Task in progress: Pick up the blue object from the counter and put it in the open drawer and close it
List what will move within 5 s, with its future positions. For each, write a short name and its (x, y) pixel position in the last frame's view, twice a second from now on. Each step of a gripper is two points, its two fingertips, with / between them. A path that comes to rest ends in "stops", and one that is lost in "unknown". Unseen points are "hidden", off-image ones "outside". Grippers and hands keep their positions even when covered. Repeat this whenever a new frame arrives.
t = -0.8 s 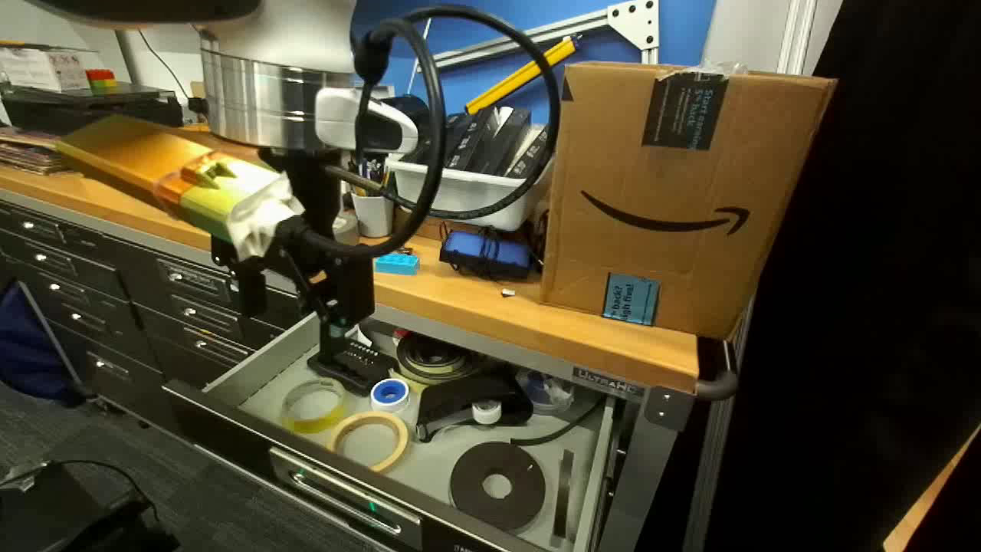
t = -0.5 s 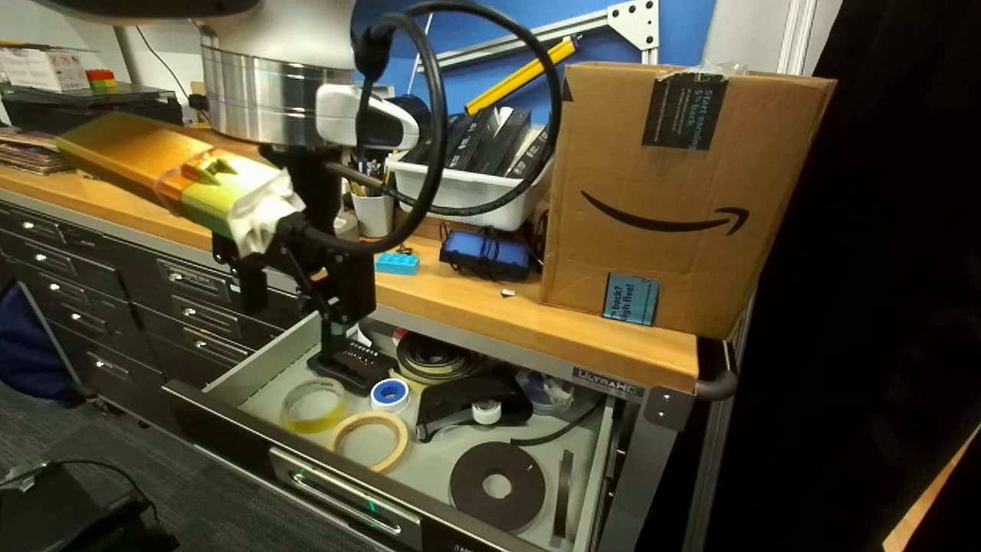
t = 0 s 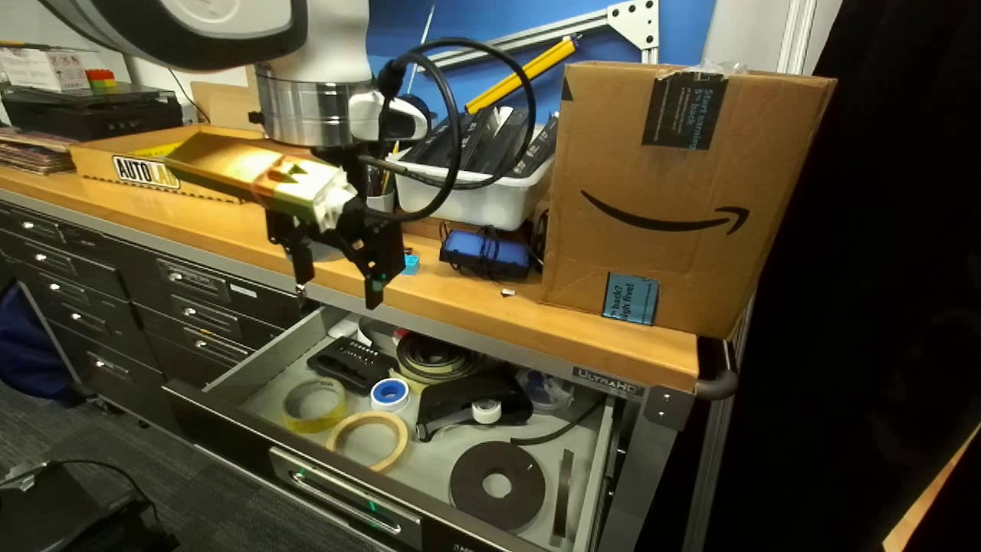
blue toy brick: (397, 264) (397, 264) (400, 264) (402, 273) (380, 368) (361, 447) (347, 466) (336, 477) hidden (402, 399) (428, 362)
black metal drawer with gray interior: (408, 434) (408, 434) (408, 434) (408, 434) (408, 434) (405, 437) (390, 453) (382, 462) (392, 451) (430, 411) (448, 379)
gripper: (372, 308)/(308, 285) (407, 272)/(355, 262) (431, 274)/(384, 267) (425, 277)/(389, 271) (408, 358)/(370, 344) (392, 458)/(341, 425) (388, 512)/(334, 463) outside/(285, 523) outside (379, 518)/(335, 483) (412, 413)/(377, 392)

